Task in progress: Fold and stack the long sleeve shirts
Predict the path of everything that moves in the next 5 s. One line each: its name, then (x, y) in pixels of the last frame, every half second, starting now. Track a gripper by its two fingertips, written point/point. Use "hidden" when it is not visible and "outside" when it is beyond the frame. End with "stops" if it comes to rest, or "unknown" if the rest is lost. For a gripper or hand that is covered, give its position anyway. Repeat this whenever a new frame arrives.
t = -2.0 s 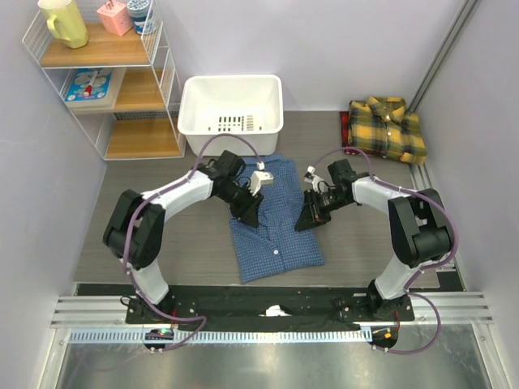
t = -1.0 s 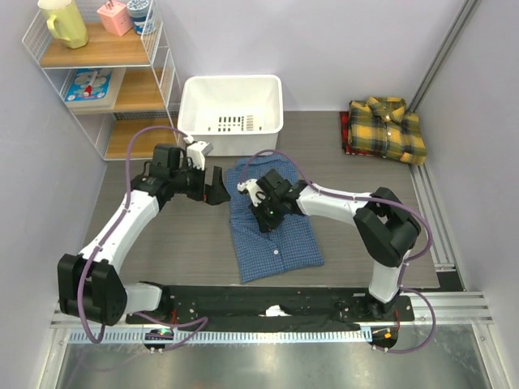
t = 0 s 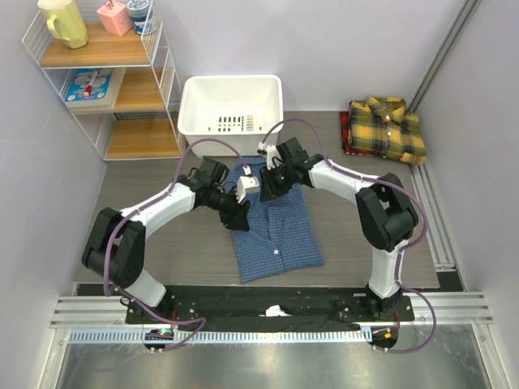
robot's left gripper: (247, 222)/(250, 230) (260, 214)/(261, 222) (263, 221)/(263, 228) (262, 219)/(263, 229) (262, 225)/(262, 227) (263, 223)/(263, 223) (262, 219)/(262, 219) (265, 210)/(265, 210) (255, 196)/(259, 204) (251, 225)/(256, 228) (238, 209)/(246, 212)
robot's right gripper: (261, 200)/(265, 198) (279, 190)/(283, 189) (290, 191)/(295, 191) (291, 191)/(295, 191) (291, 191)/(295, 191) (288, 199)/(291, 199) (274, 219)/(276, 219) (269, 220)/(271, 220) (282, 198)/(287, 198) (292, 242)/(296, 243) (277, 225)/(283, 228)

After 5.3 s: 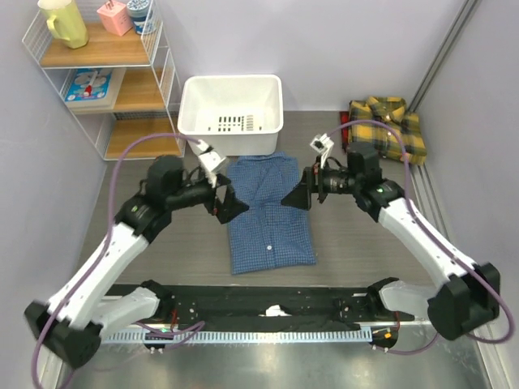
blue checked shirt: (268, 213) (268, 213) (268, 213) (268, 212) (268, 211) (268, 211) (269, 211) (269, 211) (269, 211) (269, 211) (273, 228)
robot's left gripper: (232, 183)/(249, 205) (257, 242)/(272, 248) (270, 259)/(282, 252) (256, 265)/(270, 258) (248, 261)/(262, 253) (248, 219)/(261, 213) (241, 225)/(254, 219) (252, 226)/(259, 254) (261, 249)/(261, 270) (261, 260)/(261, 261) (267, 266)/(267, 266)
robot's right gripper: (282, 202)/(293, 190) (272, 242)/(282, 243) (270, 250)/(277, 258) (274, 251)/(279, 263) (280, 239)/(284, 252) (267, 206)/(274, 213) (271, 208)/(275, 215) (262, 195)/(263, 195) (267, 218)/(267, 218) (266, 220)/(266, 220) (272, 250)/(272, 250)

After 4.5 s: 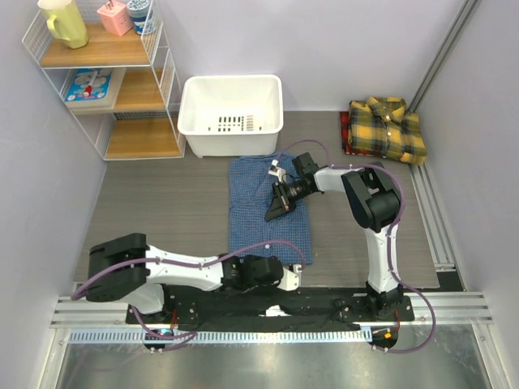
blue checked shirt: (269, 211) (273, 229) (275, 228) (274, 229) (276, 247) (277, 264) (277, 264) (277, 260) (275, 253) (272, 245) (267, 236)
robot's left gripper: (261, 260)/(261, 261) (267, 266)/(267, 266) (269, 231)/(269, 232) (262, 214)/(262, 218) (262, 246)/(262, 252) (261, 245)/(263, 257) (256, 255)/(262, 265) (257, 248)/(257, 248) (256, 237)/(256, 237) (254, 220)/(254, 220) (249, 208)/(249, 208)
robot's right gripper: (266, 220)/(266, 220) (272, 250)/(272, 250) (272, 191)/(273, 191) (275, 197)/(276, 198) (282, 236)/(283, 236) (285, 230)/(287, 230) (286, 216)/(289, 216) (295, 232)/(298, 233) (295, 216)/(298, 216) (295, 208)/(298, 208) (298, 202)/(302, 203)

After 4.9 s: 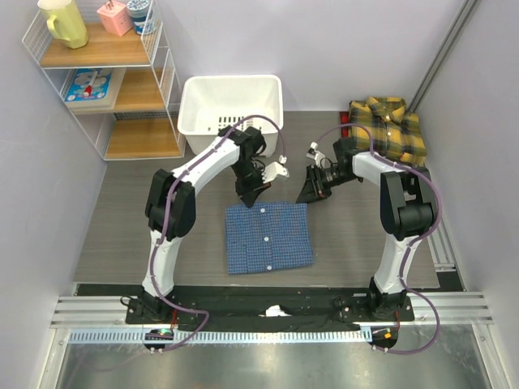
blue checked shirt: (268, 237) (261, 232) (261, 232) (261, 232) (260, 227) (260, 220) (262, 212) (269, 204) (269, 205) (271, 210) (274, 215)
robot's left gripper: (251, 207)/(251, 207) (243, 205)/(243, 207) (225, 187)/(235, 192) (235, 219)/(242, 216) (232, 214)/(238, 209) (249, 241)/(255, 241) (246, 234)/(254, 234) (217, 214)/(229, 210) (223, 218)/(232, 211) (234, 216)/(239, 209) (241, 219)/(246, 211)
robot's right gripper: (297, 203)/(300, 203) (300, 200)/(307, 202) (296, 195)/(298, 195) (280, 201)/(282, 202) (275, 191)/(280, 193) (270, 224)/(276, 225) (286, 212)/(292, 212) (270, 206)/(279, 190) (270, 221)/(274, 202) (276, 228)/(279, 210) (268, 215)/(275, 199)

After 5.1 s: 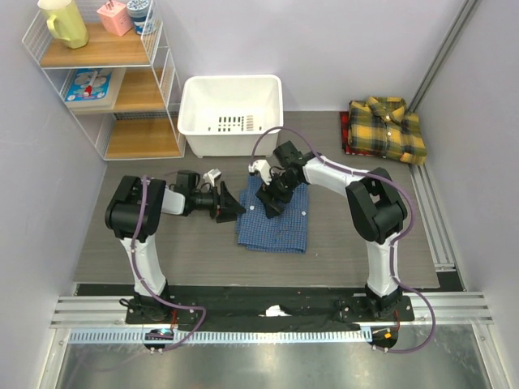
blue checked shirt: (274, 216) (274, 216) (259, 215) (214, 198) (220, 195) (263, 218) (270, 221) (275, 217) (283, 217) (293, 225) (293, 225)
robot's left gripper: (241, 219)/(246, 211) (249, 214)/(252, 208) (239, 206)/(239, 206) (195, 170)/(196, 171) (250, 219)/(251, 220) (292, 211)/(310, 224) (238, 197)/(247, 201) (229, 207)/(240, 212) (222, 207)/(234, 215) (230, 209)/(241, 216) (257, 200)/(264, 206)
robot's right gripper: (268, 217)/(275, 202) (267, 217)/(274, 202) (264, 214)/(276, 199) (292, 197)/(309, 194) (311, 198)/(327, 205) (321, 206)/(336, 218) (298, 211)/(311, 222) (304, 209)/(305, 210) (305, 222)/(305, 220) (289, 191)/(286, 178) (315, 209)/(320, 203)

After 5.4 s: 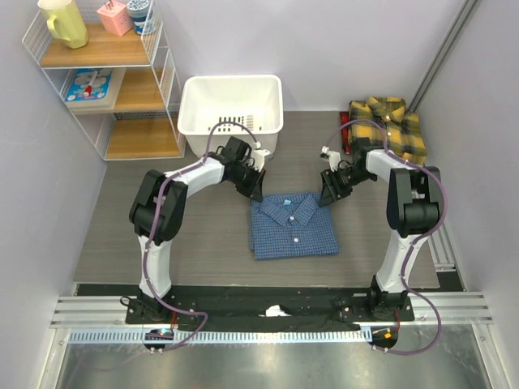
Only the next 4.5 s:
blue checked shirt: (293, 225) (293, 225) (293, 225) (293, 225) (292, 224) (291, 220) (292, 220) (297, 217) (322, 177) (336, 151)
robot's left gripper: (261, 199)/(262, 199) (249, 186)/(259, 191) (322, 232)/(323, 242) (324, 248)/(324, 259) (323, 249)/(323, 249) (325, 241)/(325, 241) (326, 238)/(326, 238) (323, 226)/(326, 241) (274, 185)/(290, 209) (243, 206)/(260, 229)
robot's right gripper: (319, 205)/(325, 203) (327, 206)/(343, 212) (339, 210)/(350, 227) (338, 215)/(345, 238) (337, 216)/(345, 240) (324, 215)/(330, 237) (320, 207)/(322, 220) (319, 206)/(319, 206) (349, 153)/(349, 153) (354, 112)/(355, 112)

